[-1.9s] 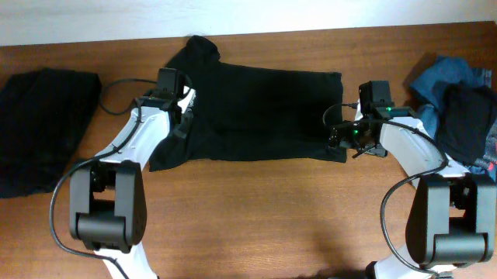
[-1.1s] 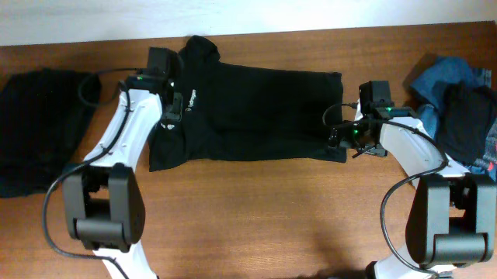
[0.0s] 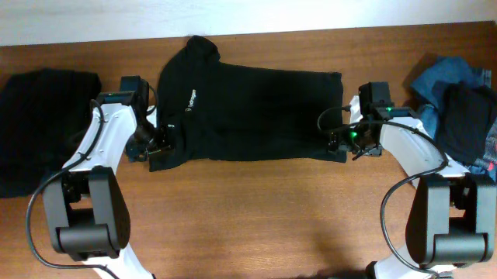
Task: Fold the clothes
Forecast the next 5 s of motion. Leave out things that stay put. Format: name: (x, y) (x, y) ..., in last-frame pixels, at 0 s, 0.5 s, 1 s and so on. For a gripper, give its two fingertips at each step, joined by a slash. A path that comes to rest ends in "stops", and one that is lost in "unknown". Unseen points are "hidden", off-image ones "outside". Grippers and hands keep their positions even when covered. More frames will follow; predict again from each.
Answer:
robot's right gripper: (329, 145)/(358, 148) (320, 152)/(347, 148) (327, 148)/(348, 143) (328, 148)/(346, 144) (336, 144)/(337, 144) (334, 126)/(334, 125) (326, 122)/(349, 111) (321, 139)/(355, 130) (324, 140)/(338, 138) (328, 143)/(328, 143) (328, 145)/(328, 145)

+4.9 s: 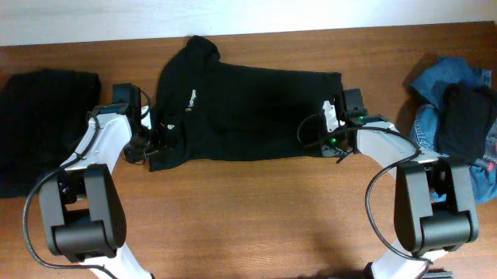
black T-shirt with white logo: (243, 111) (241, 113) (238, 115) (236, 119) (238, 130) (242, 136) stops
robot's left gripper: (148, 156)/(171, 148) (161, 156)/(162, 156) (150, 156)/(151, 156) (147, 166)/(148, 166) (148, 180)/(149, 179) (146, 187)/(154, 184) (122, 166)/(157, 153) (150, 149)/(150, 149) (172, 145)/(172, 145) (174, 147)/(174, 147) (170, 150)/(170, 150)
robot's right gripper: (328, 145)/(328, 145) (328, 145)/(328, 145) (333, 144)/(333, 144) (340, 151)/(340, 151) (348, 164)/(348, 164) (343, 173)/(362, 171) (337, 145)/(371, 143) (342, 139)/(347, 139) (341, 145)/(341, 145) stops

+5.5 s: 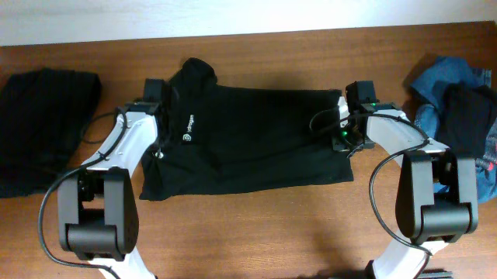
robot's left gripper: (160, 143)/(165, 143) (149, 98)/(184, 93) (152, 64)/(185, 59) (173, 59)/(196, 56) (178, 63)/(198, 62) (182, 62)/(202, 65) (181, 67)/(196, 69) (184, 62)/(196, 64) (183, 56)/(199, 59) (189, 65)/(195, 65) (187, 52)/(187, 52)
robot's right gripper: (339, 146)/(343, 145) (332, 129)/(354, 128) (328, 94)/(358, 93) (329, 98)/(358, 97) (326, 109)/(355, 108) stops

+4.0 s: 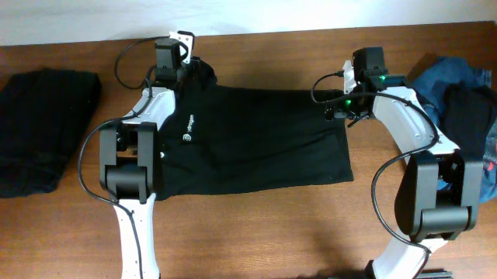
robot's left gripper: (183, 57)/(199, 59) (190, 65)/(193, 65) (187, 51)/(187, 51) (179, 60)/(179, 60) (177, 61)/(177, 61) (177, 61)/(177, 61) (176, 61)/(179, 61) (178, 62)/(178, 62) (176, 66)/(176, 66) (164, 62)/(164, 62) (164, 76)/(164, 76)
robot's right gripper: (326, 111)/(355, 110) (326, 111)/(355, 110) (328, 111)/(355, 110) (331, 96)/(354, 95) (325, 98)/(346, 96) (324, 93)/(344, 92) (323, 95)/(343, 93) (331, 94)/(335, 94) (332, 94)/(333, 94) (336, 88)/(336, 88) (338, 95)/(338, 95)

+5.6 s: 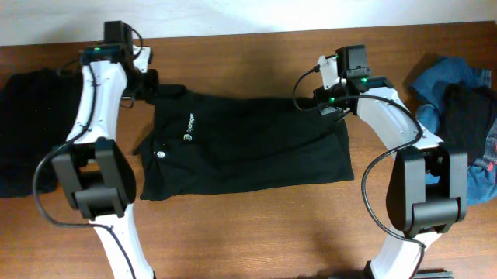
black T-shirt with white logo: (241, 142) (241, 147) (241, 152) stops
robot's left gripper: (152, 93)/(152, 93) (155, 104)/(155, 104) (156, 118)/(156, 118) (158, 132)/(158, 132) (162, 149)/(162, 149) (161, 145)/(161, 145) (148, 117)/(162, 114) (164, 107)/(183, 107) (162, 108)/(182, 109) (153, 112)/(173, 113) (159, 123)/(169, 123)
robot's right gripper: (323, 98)/(323, 98) (323, 107)/(324, 107) (326, 124)/(326, 124) (327, 132)/(328, 132) (329, 138)/(329, 138) (319, 149)/(337, 144) (318, 135)/(343, 130) (317, 140)/(341, 137) (317, 142)/(340, 140) (316, 146)/(339, 144) (316, 146)/(339, 144)

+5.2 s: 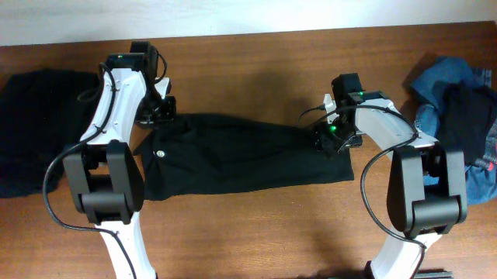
robot's left gripper: (162, 127)/(169, 127) (162, 146)/(162, 146) (156, 155)/(172, 154) (184, 115)/(184, 115) (195, 113)/(195, 113) (192, 137)/(192, 137) (190, 155)/(190, 155) (199, 158)/(199, 158) (203, 170)/(203, 170) stops
robot's right gripper: (316, 146)/(339, 144) (316, 146)/(339, 144) (316, 146)/(339, 144) (316, 145)/(339, 143) (316, 145)/(339, 143) (316, 145)/(339, 142) (316, 145)/(338, 142) (316, 144)/(342, 142) (318, 122)/(342, 119) (322, 132)/(340, 133) (321, 137)/(336, 139)

